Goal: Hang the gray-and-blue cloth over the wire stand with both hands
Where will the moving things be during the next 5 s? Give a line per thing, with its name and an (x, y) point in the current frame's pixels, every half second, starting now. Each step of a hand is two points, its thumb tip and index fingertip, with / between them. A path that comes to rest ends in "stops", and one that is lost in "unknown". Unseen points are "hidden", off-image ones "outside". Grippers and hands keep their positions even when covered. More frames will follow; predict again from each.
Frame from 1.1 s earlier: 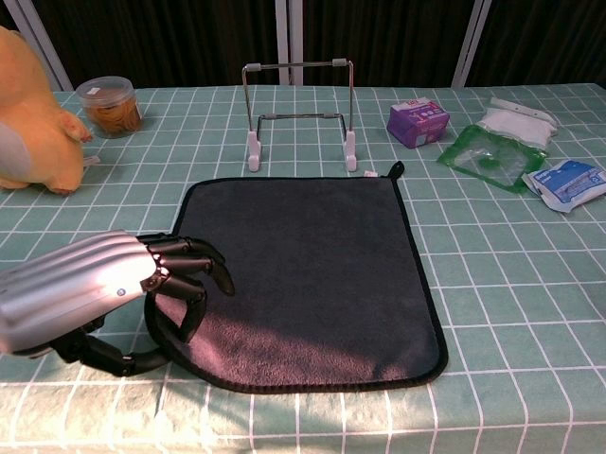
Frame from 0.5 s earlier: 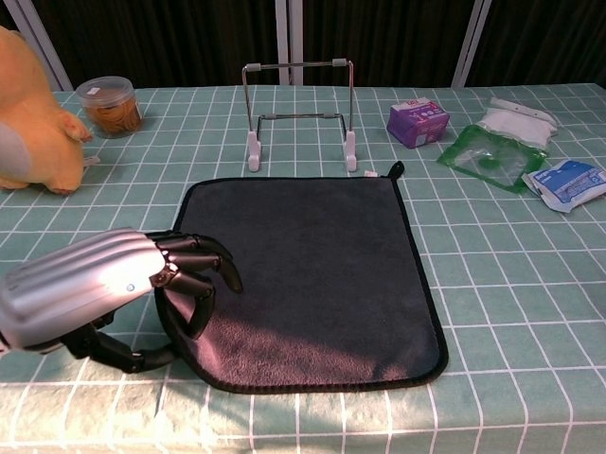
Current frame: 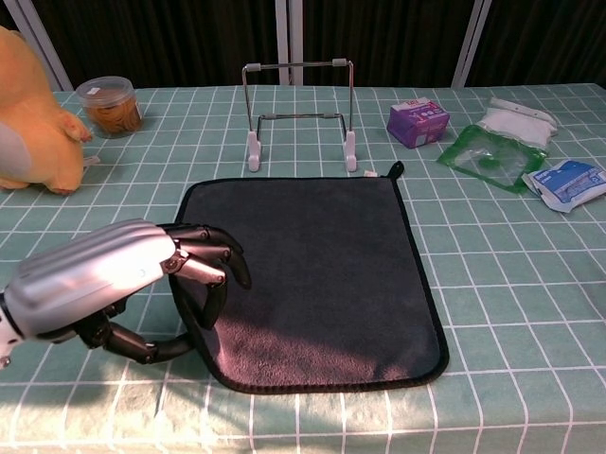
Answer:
gray-and-blue cloth: (302, 279) (316, 272) (328, 258) (325, 238) (314, 219) (312, 216) (310, 213) (309, 208) (309, 177) (311, 131) (307, 93)
left robot hand: (196, 338)/(205, 327) (230, 275)/(236, 262) (271, 203)/(275, 189) (295, 157)/(297, 142) (295, 131)/(297, 116) (292, 127)/(294, 112) (287, 126)/(289, 110) (272, 124)/(272, 108) (249, 102)/(245, 85) (230, 64)/(223, 46) (239, 3)/(233, 0)
right robot hand: outside outside (521, 357)/(455, 250) (463, 375)/(405, 251) (422, 367)/(385, 246) (419, 349)/(403, 295) (425, 330)/(419, 310) (440, 282)/(438, 267) (440, 175)/(439, 158) (423, 53)/(421, 29) outside

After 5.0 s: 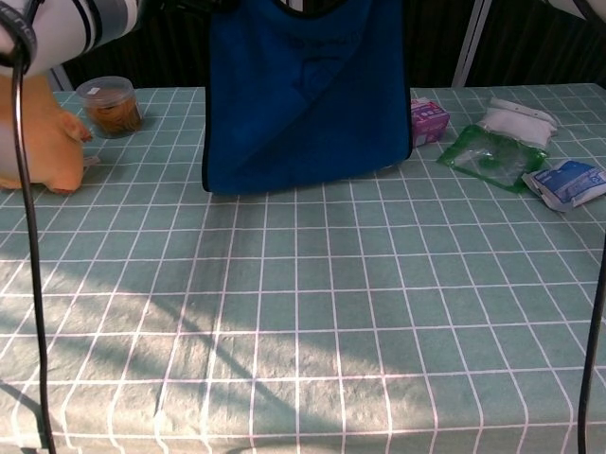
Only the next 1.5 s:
gray-and-blue cloth: (307, 93) (305, 92) (308, 119) (308, 119)

